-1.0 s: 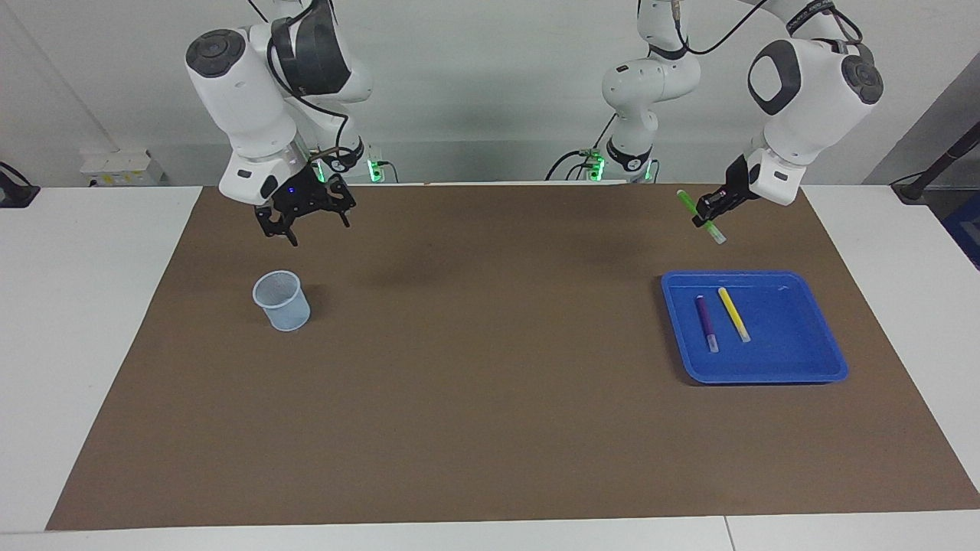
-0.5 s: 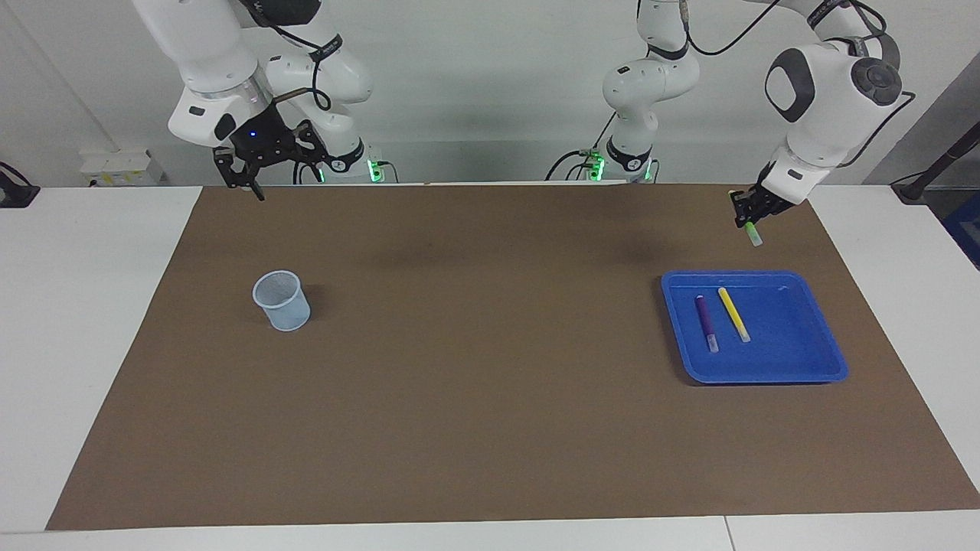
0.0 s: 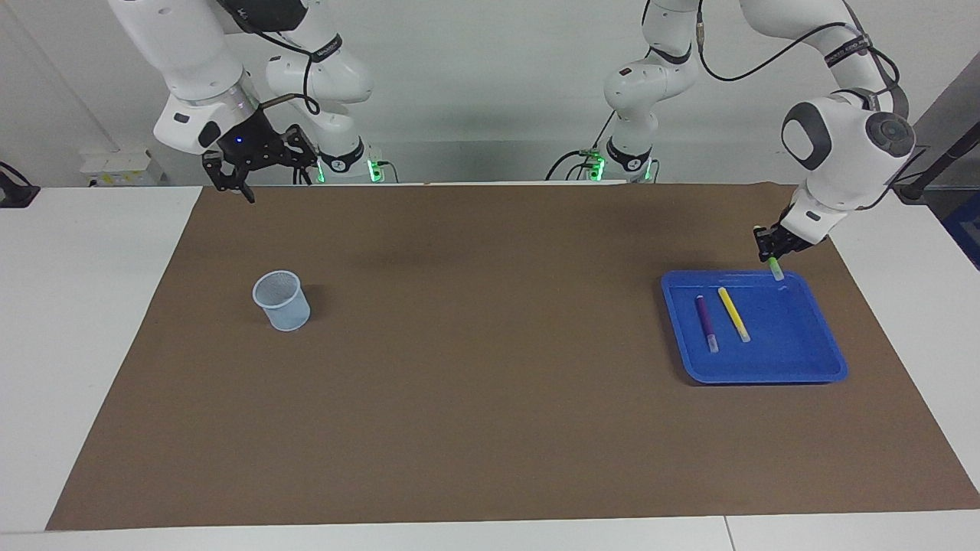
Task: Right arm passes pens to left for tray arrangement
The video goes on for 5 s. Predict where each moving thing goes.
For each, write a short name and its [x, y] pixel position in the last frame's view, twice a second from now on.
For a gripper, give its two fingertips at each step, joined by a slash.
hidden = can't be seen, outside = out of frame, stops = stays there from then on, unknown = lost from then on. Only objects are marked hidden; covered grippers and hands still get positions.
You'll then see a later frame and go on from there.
green pen: [769, 254] [765, 282] [762, 298] [762, 307] stops
robot's left gripper: [765, 257]/[773, 257] [765, 284]/[773, 284] [758, 309]/[766, 309] [759, 315]/[766, 315] [750, 316]/[782, 315] [757, 316]/[798, 315] [770, 311]/[815, 310] [769, 299]/[819, 298] [757, 264]/[810, 265] [743, 222]/[796, 222] [729, 190]/[781, 189]
robot's right gripper: [252, 198]/[305, 182] [258, 199]/[311, 182] [256, 205]/[311, 188] [239, 218]/[296, 203] [229, 234]/[286, 220] [230, 222]/[286, 209] stops

